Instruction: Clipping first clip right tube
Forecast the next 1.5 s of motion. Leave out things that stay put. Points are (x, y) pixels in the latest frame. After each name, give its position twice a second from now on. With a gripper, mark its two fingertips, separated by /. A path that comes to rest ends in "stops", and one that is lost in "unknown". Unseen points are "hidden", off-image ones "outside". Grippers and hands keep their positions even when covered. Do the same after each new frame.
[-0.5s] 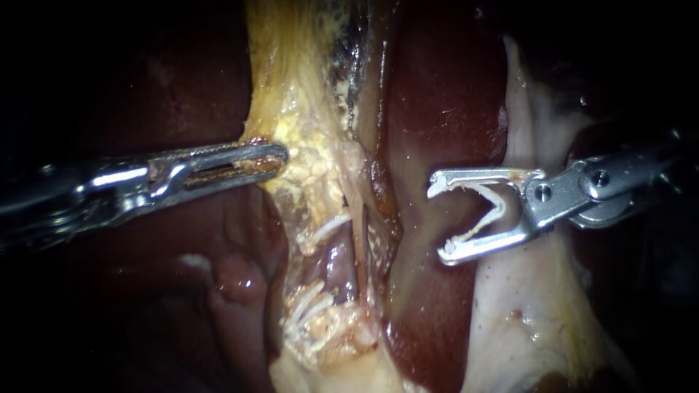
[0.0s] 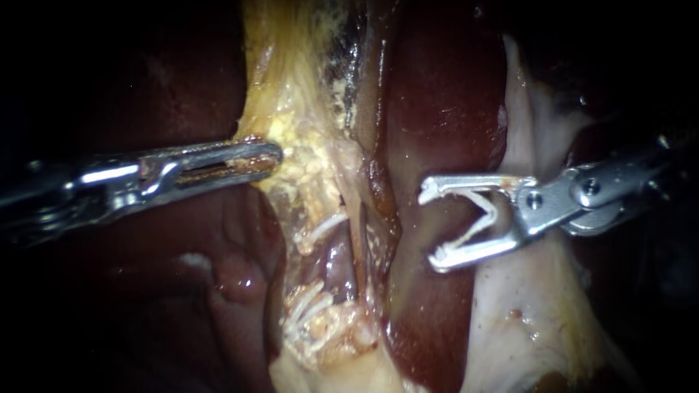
white surgical clip: (463, 219) (392, 278) (379, 272) (368, 277)
yellowish gallbladder tissue: (306, 115) (291, 112) stops
left gripper: (281, 151)/(275, 168) (252, 145)/(245, 168) (250, 150)/(242, 172) (251, 152)/(244, 175)
right gripper: (423, 184)/(431, 265) (357, 249)/(365, 317) (345, 247)/(353, 308) (335, 253)/(342, 312)

